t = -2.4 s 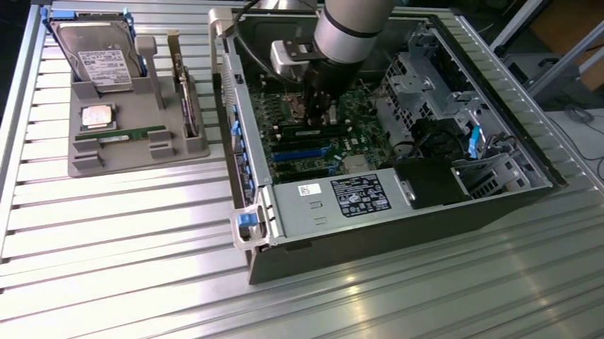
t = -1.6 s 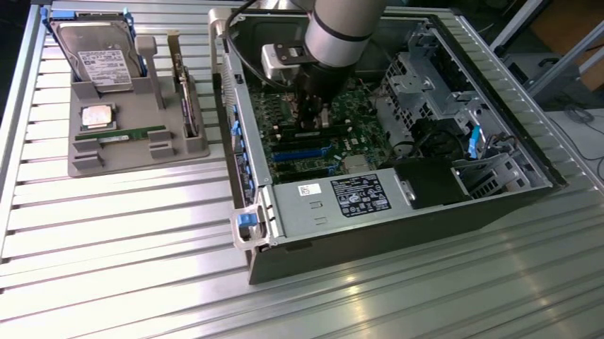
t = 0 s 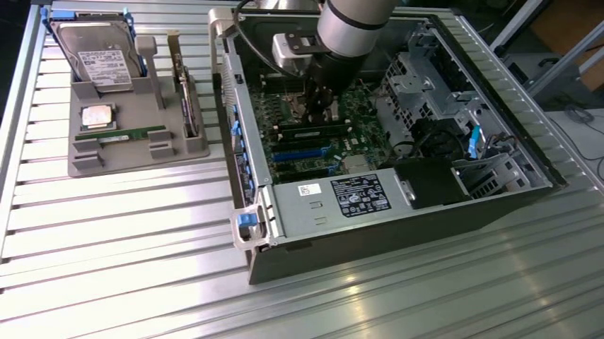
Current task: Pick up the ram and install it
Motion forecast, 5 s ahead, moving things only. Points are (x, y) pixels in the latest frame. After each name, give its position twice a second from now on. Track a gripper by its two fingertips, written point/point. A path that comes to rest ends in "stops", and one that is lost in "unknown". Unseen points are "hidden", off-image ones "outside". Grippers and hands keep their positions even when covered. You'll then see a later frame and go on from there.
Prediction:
black robot gripper: (311, 124)/(311, 121) (343, 122)/(342, 120) (351, 119)/(350, 116) (358, 117)/(357, 114) (371, 107)/(370, 105) (381, 100)/(380, 97) (384, 95)/(382, 93) stops

